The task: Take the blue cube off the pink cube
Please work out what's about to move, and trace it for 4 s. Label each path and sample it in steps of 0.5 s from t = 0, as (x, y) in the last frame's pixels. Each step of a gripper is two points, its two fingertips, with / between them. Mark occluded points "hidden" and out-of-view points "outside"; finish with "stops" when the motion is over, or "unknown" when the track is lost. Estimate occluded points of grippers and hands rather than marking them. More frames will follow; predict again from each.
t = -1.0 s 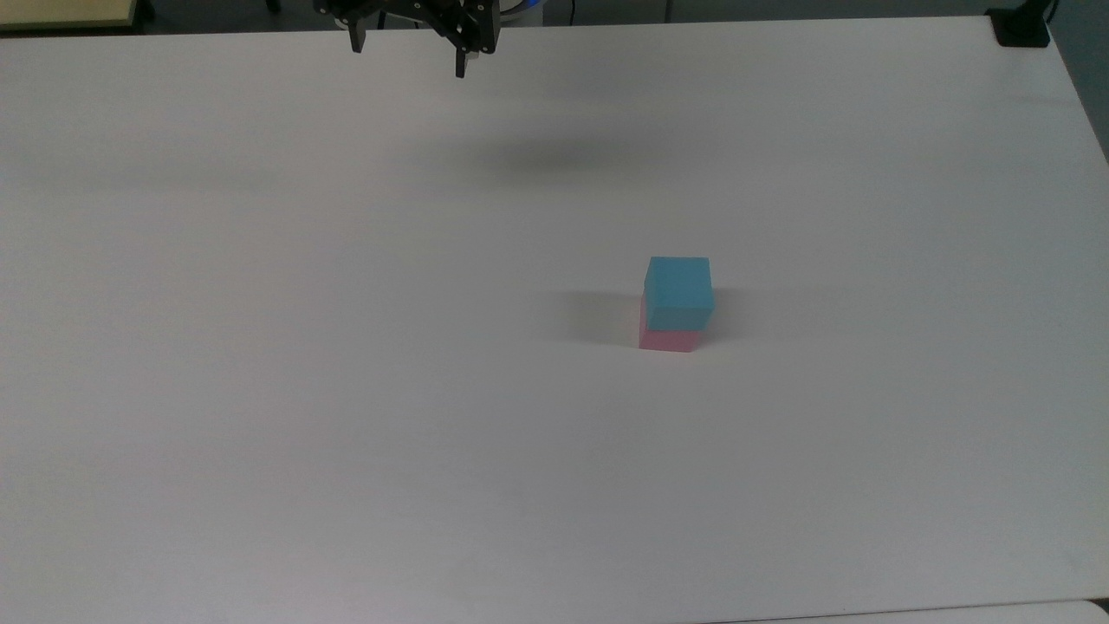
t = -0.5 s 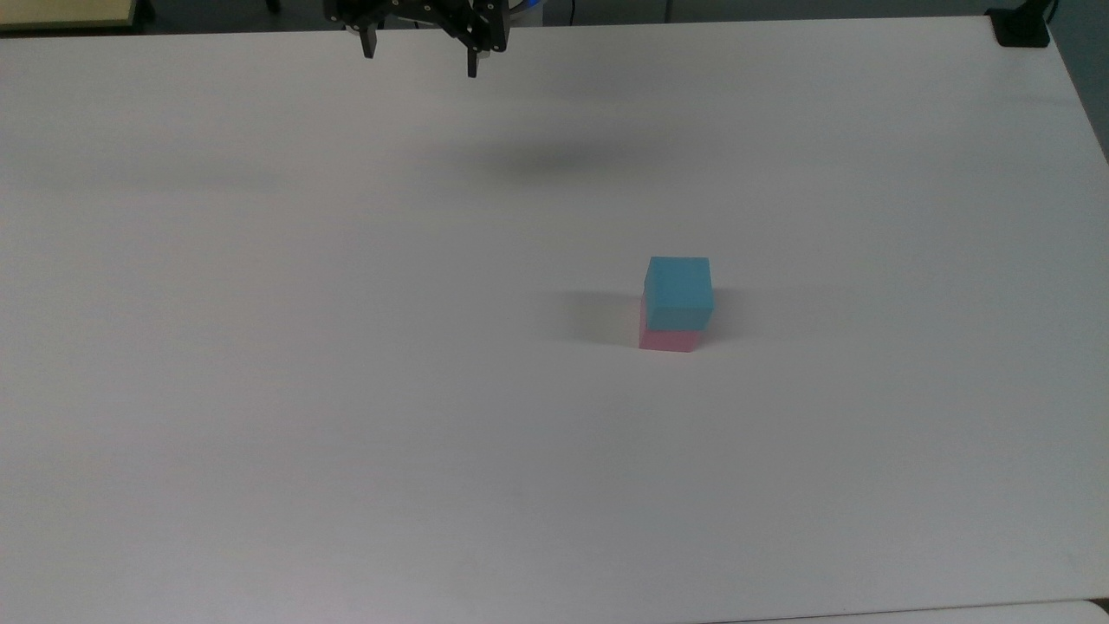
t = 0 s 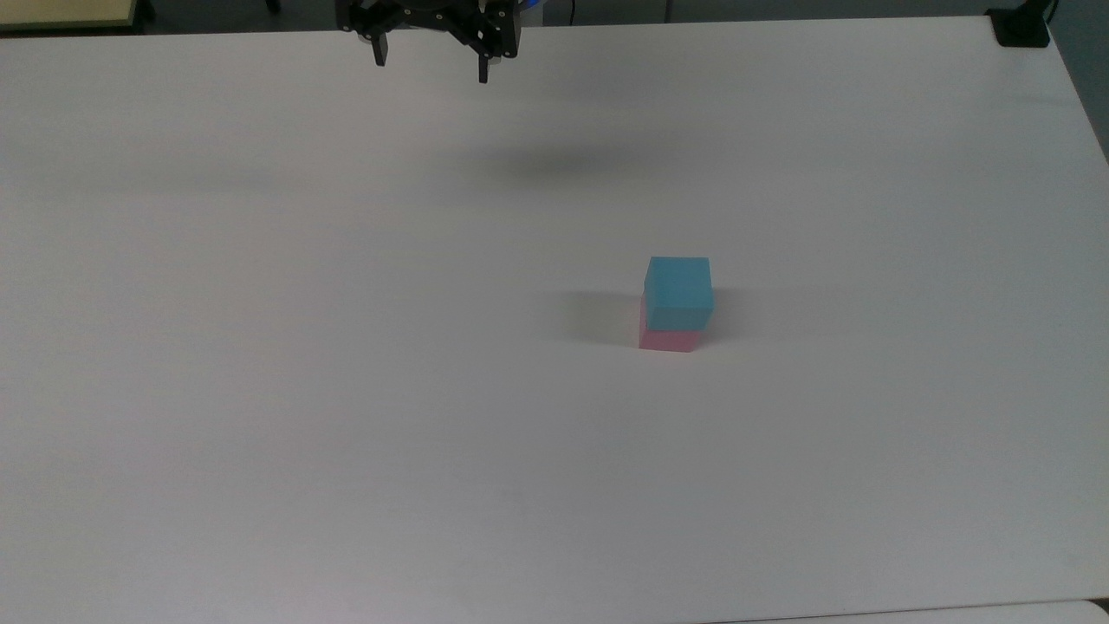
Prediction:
blue cube: (679, 295) (679, 295) (679, 295) (679, 295) (649, 292) (566, 286) (449, 289) (383, 300) (390, 305)
black two-finger gripper: (381, 64)/(483, 81) (461, 111)/(558, 116) (574, 213)/(667, 213) (625, 270)/(714, 268) (609, 287)/(694, 283) (531, 284)/(604, 279) (417, 289)/(481, 285) (344, 300)/(414, 295) (343, 305)/(423, 300)

